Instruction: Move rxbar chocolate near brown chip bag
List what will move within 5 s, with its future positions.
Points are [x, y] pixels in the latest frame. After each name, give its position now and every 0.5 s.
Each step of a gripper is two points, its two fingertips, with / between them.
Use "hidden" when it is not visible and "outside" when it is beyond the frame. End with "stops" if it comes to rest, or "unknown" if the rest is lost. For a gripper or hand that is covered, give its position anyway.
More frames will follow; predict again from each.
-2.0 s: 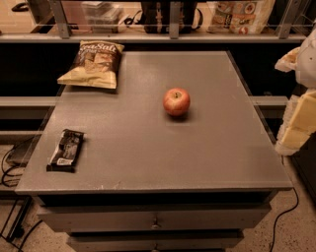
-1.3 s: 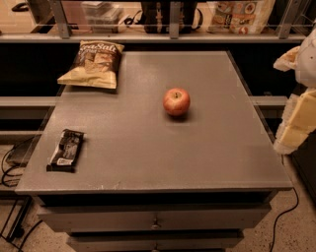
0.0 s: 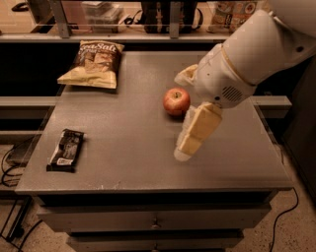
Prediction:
robot gripper with yellow fingers: [180, 156]/[176, 80] [162, 159]/[160, 84] [145, 161]/[144, 89] [129, 164]/[129, 94] [113, 168]/[115, 101] [98, 172]/[100, 108] [88, 174]/[92, 111] [77, 178]/[81, 115] [67, 182]/[70, 118] [62, 179]/[66, 124] [57, 176]/[62, 131]

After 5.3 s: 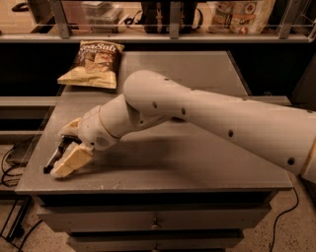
black rxbar chocolate bar: [61, 154] [68, 147] [83, 133] [98, 118] [107, 106] [105, 102] [108, 95] [115, 87] [118, 81] [121, 82] [126, 90]
robot gripper with yellow fingers: [54, 174]/[60, 135] [61, 163]/[68, 130] [75, 147]/[82, 118] [90, 131]/[98, 104] [100, 120]/[107, 94] [97, 116]/[105, 91] [101, 106]/[109, 84] [108, 97]/[116, 78] [111, 91]/[119, 73] [112, 90]/[121, 69] [110, 94]/[124, 64]

